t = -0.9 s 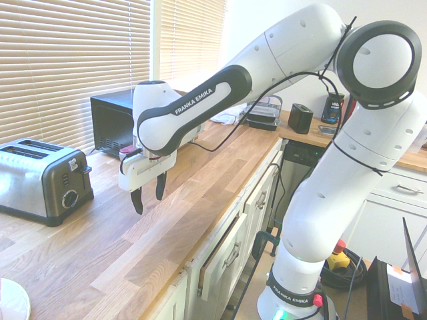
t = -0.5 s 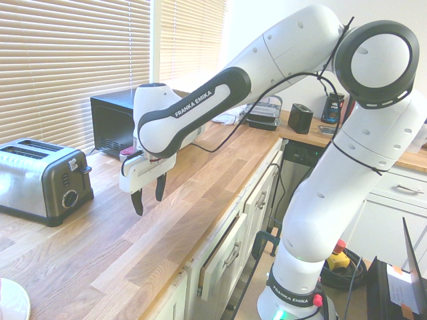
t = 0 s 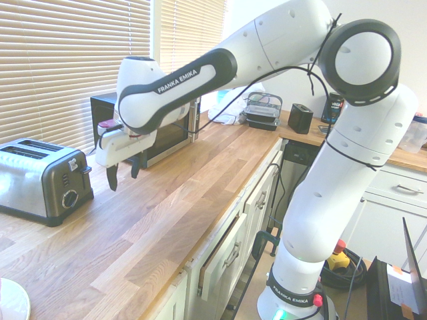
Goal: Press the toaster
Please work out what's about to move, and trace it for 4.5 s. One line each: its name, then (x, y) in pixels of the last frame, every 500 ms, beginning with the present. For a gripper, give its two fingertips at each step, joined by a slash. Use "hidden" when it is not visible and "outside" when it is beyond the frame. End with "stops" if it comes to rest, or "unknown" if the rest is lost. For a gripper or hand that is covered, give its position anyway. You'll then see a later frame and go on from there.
black toaster lever: (86, 170) (86, 170) (86, 170) (86, 170) (86, 170) (86, 170) (86, 170) (87, 171) (87, 176) (87, 182)
robot gripper: (114, 191)/(134, 178) (91, 177)/(111, 166) (76, 172)/(97, 162) (73, 170)/(93, 161) (75, 169)/(90, 160) (81, 167)/(86, 164) (83, 167)/(85, 165) (84, 172)/(87, 170) (85, 177)/(87, 175) (85, 183)/(87, 181)

